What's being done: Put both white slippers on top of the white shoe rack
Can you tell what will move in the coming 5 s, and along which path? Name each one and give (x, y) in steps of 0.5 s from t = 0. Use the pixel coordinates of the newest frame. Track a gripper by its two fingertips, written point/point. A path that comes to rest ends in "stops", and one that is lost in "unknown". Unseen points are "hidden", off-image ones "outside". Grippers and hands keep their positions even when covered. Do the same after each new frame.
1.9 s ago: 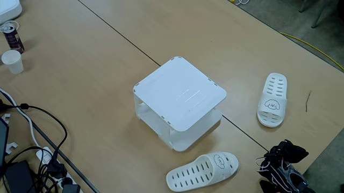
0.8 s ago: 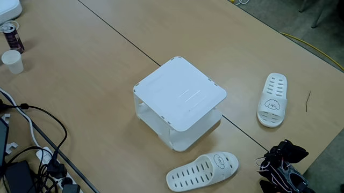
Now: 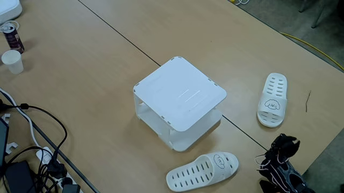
white slipper with dog print: (203, 172) (203, 172) (203, 172) (203, 172) (202, 172) (197, 174) (191, 175) (185, 174) (179, 173) (174, 156) (171, 109)
gripper: (297, 138)/(297, 137) (283, 96)/(283, 96) (251, 94)/(251, 94) (225, 136)/(226, 138) (221, 152)/(225, 157) (210, 155)/(215, 163) (205, 160)/(210, 167) (204, 171)/(209, 176) (198, 164)/(199, 165) (202, 147)/(202, 148) (194, 101)/(194, 102)

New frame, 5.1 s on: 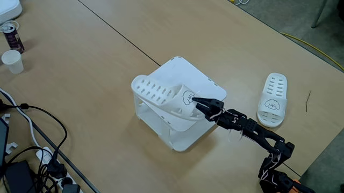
gripper: (193, 99)/(193, 99) (191, 97)/(191, 97) (190, 97)/(189, 103) (184, 105)/(184, 113) (182, 109)/(181, 117) (187, 108)/(186, 116) (200, 114)/(199, 122) (204, 110)/(203, 117) (198, 111)/(198, 118) (197, 110)/(197, 118) (221, 92)/(219, 99)

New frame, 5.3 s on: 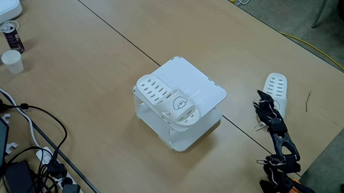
white slipper with dog print: (273, 100) (273, 100) (273, 100) (273, 100) (273, 100) (273, 97) (264, 76) (228, 59) (198, 73) (192, 82) (194, 86)
gripper: (259, 91)/(256, 99) (271, 108)/(267, 114) (273, 109)/(269, 115) (275, 105)/(271, 111) (280, 103)/(275, 109) (274, 102)/(272, 105) (273, 73)/(273, 74) (231, 64)/(230, 65) (210, 76)/(210, 77) (205, 83)/(205, 85) (205, 86)/(203, 92)

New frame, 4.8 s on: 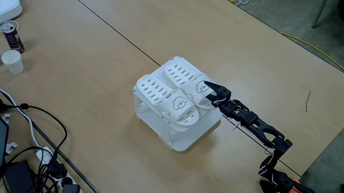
white slipper with dog print: (192, 84) (196, 89) (200, 94) (200, 94) (200, 94) (200, 94) (200, 94) (200, 93) (200, 93) (199, 92) (197, 90)
gripper: (205, 83)/(202, 89) (212, 89)/(210, 95) (220, 96)/(217, 102) (221, 98)/(218, 104) (223, 97)/(220, 103) (235, 101)/(231, 107) (233, 108)/(231, 112) (232, 110)/(232, 110) (232, 114)/(232, 114) (229, 114)/(229, 114) (223, 114)/(223, 114)

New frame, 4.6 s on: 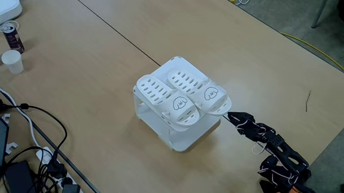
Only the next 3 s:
white slipper with dog print: (199, 92) (196, 89) (193, 87) (191, 84) stops
gripper: (228, 112)/(228, 113) (221, 114)/(222, 114) (217, 110)/(217, 110) (215, 108)/(215, 109) (215, 108)/(215, 109) (227, 119)/(227, 119) (261, 115)/(260, 115)

